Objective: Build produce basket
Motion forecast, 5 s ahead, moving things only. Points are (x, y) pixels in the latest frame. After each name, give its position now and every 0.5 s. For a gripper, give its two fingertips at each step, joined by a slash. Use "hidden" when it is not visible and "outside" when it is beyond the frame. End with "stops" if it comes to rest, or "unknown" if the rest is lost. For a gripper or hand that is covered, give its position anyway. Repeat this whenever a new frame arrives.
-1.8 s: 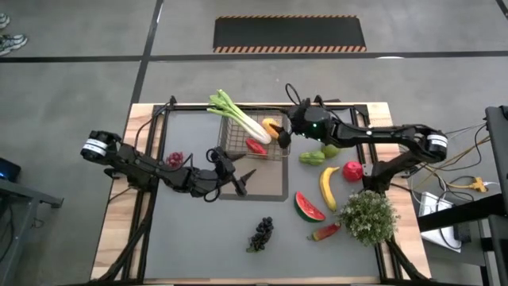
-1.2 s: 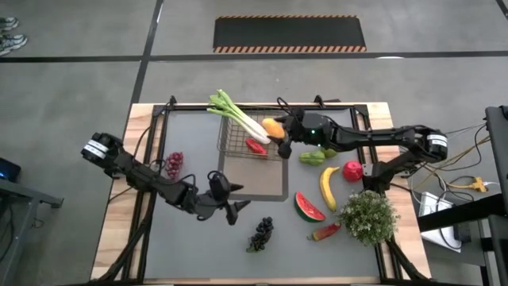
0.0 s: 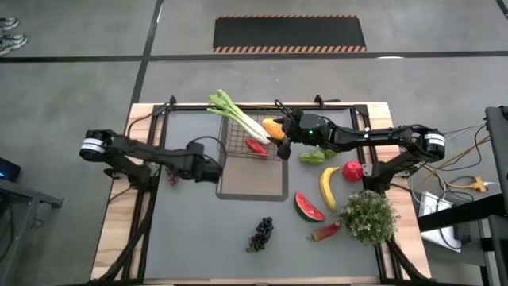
red grape bunch: (174, 165) (174, 165) (174, 165) (184, 163) (195, 161) (206, 160) (220, 165) (238, 166) (253, 151) (244, 127) (243, 131)
robot's left gripper: (190, 158)/(204, 162) (172, 164)/(186, 166) (173, 165)/(186, 167) (174, 165)/(180, 166) (184, 164)/(184, 164) (209, 164)/(209, 164) (218, 167)/(218, 167) (238, 172)/(238, 172) (253, 147)/(253, 147) (241, 129)/(241, 129) (240, 129)/(242, 130)
robot's right gripper: (267, 136)/(273, 121) (268, 137)/(273, 122) (268, 138)/(274, 124) (269, 140)/(275, 125) (270, 140)/(275, 125) (270, 141)/(276, 127) (271, 141)/(276, 127) (272, 140)/(277, 125) (282, 140)/(287, 125) (289, 141)/(295, 125) (287, 142)/(292, 126)

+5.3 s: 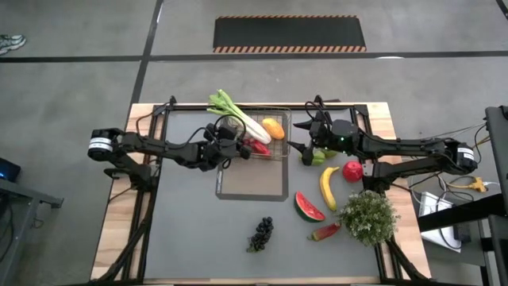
green chayote: (312, 158) (312, 158) (312, 158) (312, 158) (312, 158) (312, 158) (312, 158) (312, 158) (311, 156) (307, 140) (292, 123)
robot's left gripper: (238, 127)/(244, 131) (239, 128)/(245, 134) (233, 138)/(239, 145) (238, 149)/(241, 157) (240, 155)/(242, 163) stops
robot's right gripper: (287, 141)/(293, 125) (288, 139)/(294, 124) (290, 138)/(295, 124) (289, 139)/(293, 127) (299, 137)/(307, 128) (302, 139)/(313, 132) (310, 154)/(316, 142) (312, 160)/(316, 146) (312, 162)/(314, 151) (309, 154)/(312, 145) (293, 123)/(298, 114)

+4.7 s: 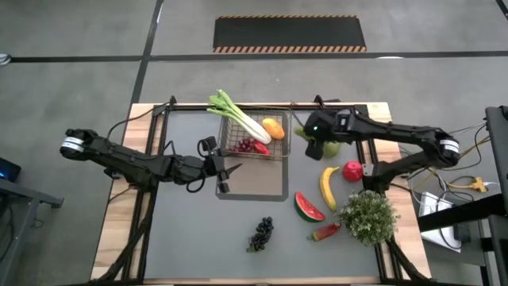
green chayote: (306, 133) (283, 116) (275, 122) (272, 127) (273, 134) (274, 145) stops
robot's left gripper: (239, 154)/(242, 162) (239, 152)/(242, 161) (239, 152)/(242, 161) (239, 152)/(242, 161) (239, 152)/(242, 161) (245, 174)/(246, 183) (249, 175)/(250, 184) stops
robot's right gripper: (308, 139)/(312, 130) (284, 123)/(288, 115) (275, 129)/(279, 120) (271, 132)/(275, 124) (272, 137)/(279, 126) (279, 132)/(283, 120) (282, 152)/(282, 146) (300, 197)/(300, 196) (306, 196)/(306, 196) (324, 202)/(326, 196) (305, 219)/(309, 204)

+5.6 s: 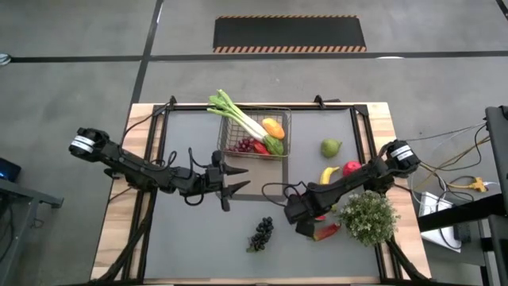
watermelon slice: (309, 209) (303, 204) (297, 199) (279, 191) (267, 152) (245, 125) (238, 125) (234, 132) stops
robot's left gripper: (248, 171)/(250, 180) (248, 170)/(250, 179) (248, 169)/(250, 178) (248, 168)/(250, 177) (239, 160)/(242, 170) (228, 161)/(229, 171) (221, 159)/(223, 169) (221, 159)/(223, 169) (221, 159)/(223, 169) (231, 169)/(232, 178) (256, 191)/(257, 200)
robot's right gripper: (304, 222)/(308, 207) (302, 217)/(304, 207) (300, 211)/(300, 203) (282, 206)/(280, 197) (267, 162)/(269, 154) (243, 128)/(247, 123) (231, 124)/(236, 118) (231, 124)/(240, 114) (242, 129)/(249, 116) (269, 179)/(268, 164) (286, 204)/(281, 190)

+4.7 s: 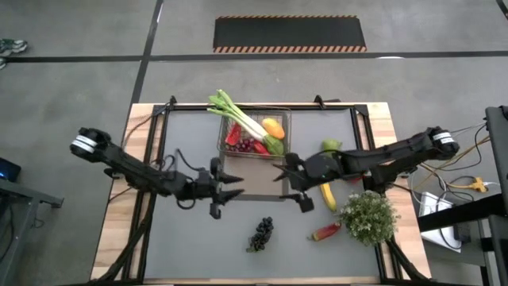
black grape bunch: (261, 234) (261, 234) (261, 234) (261, 234) (261, 234) (261, 234) (262, 234) (264, 233) (264, 228) (260, 196) (257, 147)
robot's left gripper: (243, 179)/(243, 188) (262, 200)/(262, 209) (267, 208)/(267, 216) (267, 217)/(270, 223) (247, 231)/(251, 235) (255, 233)/(258, 237) (255, 227)/(266, 239) (259, 230)/(267, 238) (261, 232)/(263, 234) (260, 199)/(261, 200) (259, 144)/(259, 145)
robot's right gripper: (278, 197)/(274, 182) (287, 206)/(282, 192) (287, 199)/(282, 185) (285, 203)/(281, 190) (285, 203)/(281, 190) (285, 203)/(281, 190) (285, 203)/(280, 190) (284, 201)/(280, 188) (284, 198)/(281, 185) (293, 194)/(289, 181) (293, 194)/(290, 181)

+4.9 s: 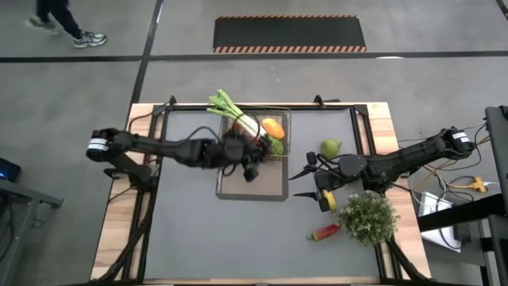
black grape bunch: (259, 149) (249, 137) (243, 135) (241, 140) (241, 142) (243, 143) (245, 145) stops
robot's left gripper: (260, 152)/(261, 153) (248, 132)/(249, 133) (242, 127)/(243, 128) (239, 124)/(240, 124) (239, 123)/(239, 124) (235, 125)/(238, 128) (237, 129)/(240, 132) (246, 138)/(249, 142) (250, 146)/(252, 151) (250, 150)/(253, 155) (255, 166)/(257, 172)

